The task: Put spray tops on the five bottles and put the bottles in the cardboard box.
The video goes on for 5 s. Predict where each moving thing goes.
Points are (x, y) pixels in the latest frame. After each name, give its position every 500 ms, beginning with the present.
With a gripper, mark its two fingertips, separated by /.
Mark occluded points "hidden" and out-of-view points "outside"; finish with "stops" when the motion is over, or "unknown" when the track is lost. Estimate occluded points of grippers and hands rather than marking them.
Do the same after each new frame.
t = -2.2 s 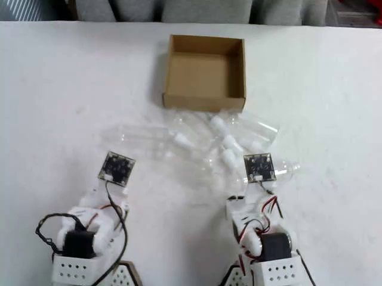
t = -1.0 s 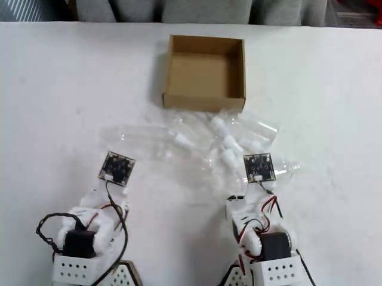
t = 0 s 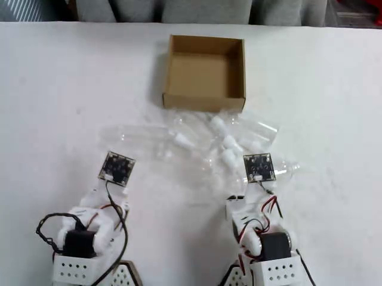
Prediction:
left gripper: (122, 194)/(116, 193) (119, 164)/(112, 162) (111, 144)/(102, 143) (117, 129)/(105, 136) (136, 120)/(116, 139) (143, 118)/(121, 143) (144, 119)/(121, 143) (145, 119)/(121, 143) (146, 120)/(121, 142) (145, 122)/(120, 143) (143, 131)/(116, 146)

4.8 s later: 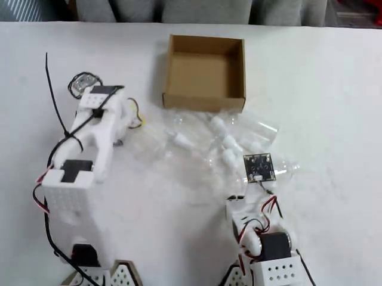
clear plastic bottle: (137, 136) (129, 142) (114, 155) (119, 158) (129, 163) (127, 163) (123, 163) (120, 162) (117, 157) (104, 145) (96, 141)
left gripper: (144, 123)/(118, 144) (140, 141)/(113, 148) (135, 157)/(108, 150) (140, 155)/(108, 153) (149, 156)/(107, 157) (151, 159)/(110, 163) (145, 163)/(111, 166) (137, 163)/(109, 162) (136, 158)/(107, 156) (122, 144)/(92, 145) (114, 139)/(84, 143)
right gripper: (248, 187)/(254, 186) (248, 187)/(254, 186) (244, 188)/(250, 187) (228, 192)/(234, 190) (227, 192)/(233, 190) (227, 192)/(233, 190) (227, 192)/(233, 190) (227, 192)/(233, 190) (227, 192)/(233, 190) (252, 179)/(258, 176) (228, 155)/(237, 151)

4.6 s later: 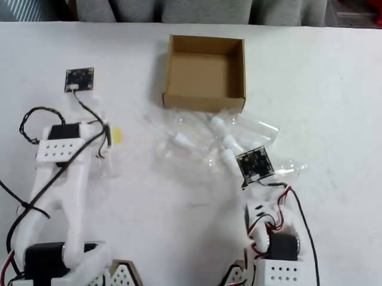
clear plastic bottle: (101, 142) (95, 141) (91, 139) (90, 139) (90, 138) stops
clear plastic bottle: (189, 163) (189, 163) (189, 163) (189, 163) (189, 164) (189, 171) (188, 175) (185, 173) stops
clear plastic bottle: (195, 128) (195, 128) (195, 128) (194, 127) (192, 124) (191, 123) stops
white spray top: (181, 139) (181, 139) (181, 139) (181, 140) (180, 145) (179, 151) (211, 158) (298, 167) (324, 177) (336, 186) (339, 193)
left gripper: (119, 141)/(88, 143) (113, 138)/(83, 143) (108, 136)/(78, 143) (108, 136)/(78, 143) (108, 135)/(78, 142) stops
right gripper: (258, 175)/(264, 173) (221, 150)/(231, 145) (188, 132)/(201, 124) (175, 145)/(193, 133) (171, 160)/(192, 143) (177, 165)/(192, 151) (212, 170)/(222, 161) (296, 181)/(306, 176) (321, 192)/(331, 188) (332, 202)/(342, 199) (334, 209)/(345, 208)

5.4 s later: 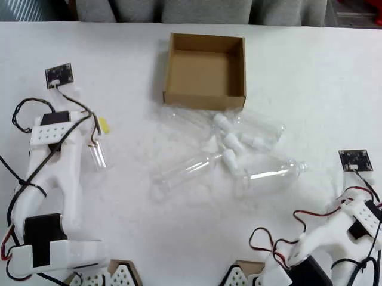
white spray top: (334, 194) (366, 199) (381, 191) (381, 189) hidden hidden (331, 190) (330, 188) (333, 192) (335, 193) (340, 191)
right gripper: (330, 208)/(340, 207) (362, 209)/(372, 206) (375, 210)/(381, 207) outside outside outside (331, 203)/(340, 196) (331, 200)/(339, 193) (336, 202)/(344, 195) (337, 204)/(345, 196) (344, 199)/(351, 191)

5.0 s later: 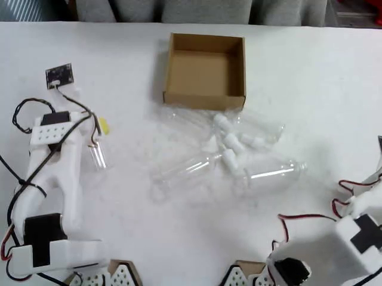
clear plastic bottle: (272, 173) (272, 173) (272, 173) (272, 173) (272, 173) (272, 173) (273, 173) (274, 175) (273, 185) (272, 188) (272, 185)
white spray top: (340, 191) (350, 163) (353, 134) (351, 135) (348, 134) (343, 134) (335, 136) (329, 139) hidden hidden hidden
right gripper: (344, 199)/(351, 191) (352, 169)/(358, 160) (359, 141)/(364, 132) (357, 142)/(362, 133) (355, 141)/(360, 132) (351, 139)/(356, 130) (344, 141)/(349, 132) (336, 145)/(343, 138) (328, 155)/(337, 152) (348, 167)/(358, 163) (351, 173)/(360, 170)

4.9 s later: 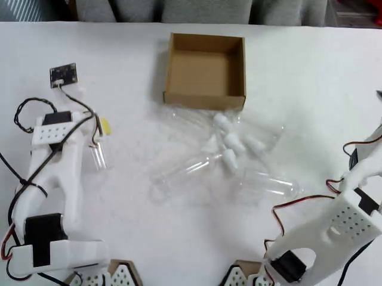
clear plastic bottle: (92, 136) (92, 136) (93, 136) (94, 136) (94, 136) (94, 136) (94, 136) (94, 136) (94, 136) (111, 128) (148, 139)
left gripper: (109, 133)/(79, 140) (109, 133)/(79, 140) (110, 133)/(80, 140) (112, 133)/(82, 139) (112, 133)/(82, 139) (112, 133)/(82, 139) (112, 133)/(82, 139) (112, 133)/(82, 139) (112, 133)/(82, 139) (130, 122)/(98, 127) (171, 134)/(140, 130)
right gripper: (351, 173)/(360, 170) (351, 176)/(360, 173) (349, 180)/(358, 177) (346, 184)/(355, 181) (345, 181)/(354, 179) (343, 178)/(353, 177) (342, 180)/(351, 178) (340, 181)/(350, 180) (342, 180)/(352, 179) (329, 174)/(338, 172) (320, 106)/(330, 105)

